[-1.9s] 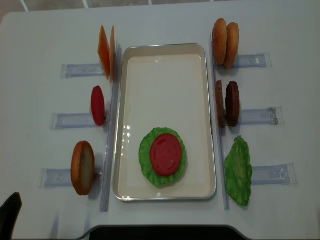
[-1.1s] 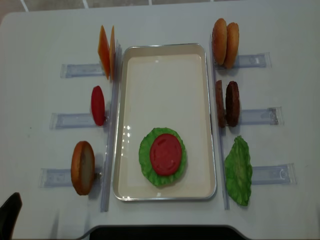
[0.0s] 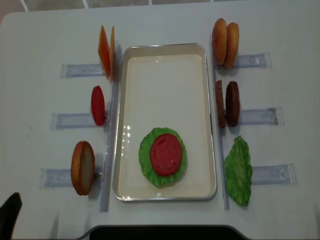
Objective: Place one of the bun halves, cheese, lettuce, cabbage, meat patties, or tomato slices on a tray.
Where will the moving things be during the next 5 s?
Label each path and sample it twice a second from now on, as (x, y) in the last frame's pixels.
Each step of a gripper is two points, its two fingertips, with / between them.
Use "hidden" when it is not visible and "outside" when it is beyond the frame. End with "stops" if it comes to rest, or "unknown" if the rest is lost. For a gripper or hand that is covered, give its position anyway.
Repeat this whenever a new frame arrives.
right black gripper: outside outside outside outside outside outside outside (213, 85)/(244, 84) (204, 88)/(234, 87) (202, 95)/(231, 94) (201, 100)/(229, 99)

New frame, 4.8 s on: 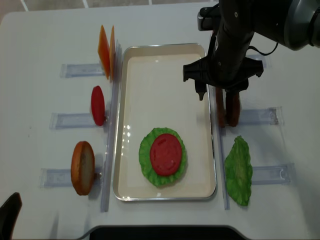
brown meat patty: (220, 104) (220, 104) (220, 103) (220, 103) (221, 103) (225, 102) (230, 100) (220, 96) (204, 95) (180, 106) (155, 135)
right black gripper: (201, 100)/(230, 98) (200, 101)/(228, 100) (199, 102)/(227, 100) (205, 102)/(225, 100) (212, 101)/(224, 100) (218, 98)/(227, 97) (225, 93)/(233, 92) (214, 90)/(223, 89) (198, 88)/(208, 88) (174, 99)/(183, 99) (152, 128)/(156, 128)

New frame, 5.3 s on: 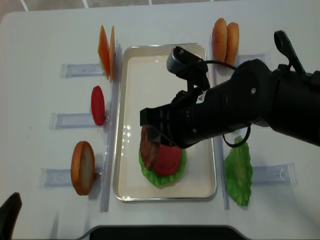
brown meat patty: (150, 146) (157, 133) (154, 139) (155, 143) (157, 147) (157, 147) (157, 147) (157, 147) (159, 149) (162, 150) (163, 150)
right black gripper: (147, 140)/(150, 140) (156, 128)/(159, 127) (154, 134)/(155, 134) (154, 138)/(155, 137) (155, 142)/(157, 141) (156, 142)/(157, 141) (158, 143)/(156, 141) (159, 143)/(156, 141) (163, 141)/(169, 141) (166, 139)/(183, 141) (174, 130)/(198, 132)

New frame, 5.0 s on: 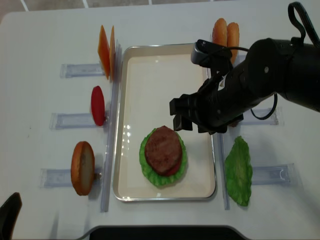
right black gripper: (174, 130)/(198, 132) (190, 114)/(217, 111) (218, 80)/(247, 78) (285, 60)/(308, 59) (310, 59)/(319, 59) outside outside outside outside outside outside

